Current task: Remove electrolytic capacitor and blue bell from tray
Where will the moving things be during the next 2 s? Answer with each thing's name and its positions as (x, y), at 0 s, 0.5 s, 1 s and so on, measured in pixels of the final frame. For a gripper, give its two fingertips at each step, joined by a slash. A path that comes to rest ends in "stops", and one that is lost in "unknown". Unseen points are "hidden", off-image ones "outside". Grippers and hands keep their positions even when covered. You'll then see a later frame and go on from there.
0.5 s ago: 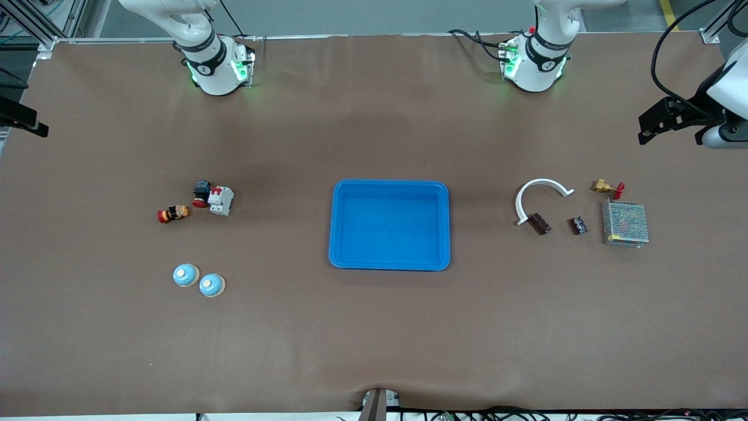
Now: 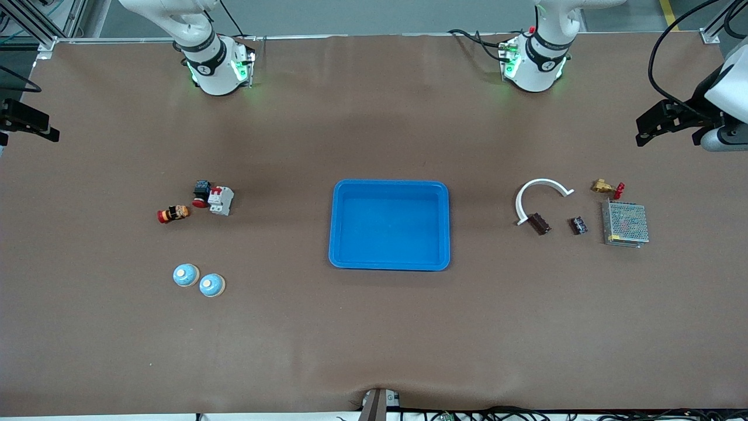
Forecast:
robot's left gripper: (640, 143)/(691, 141) (630, 146)/(682, 146) (625, 148)/(676, 148) stops

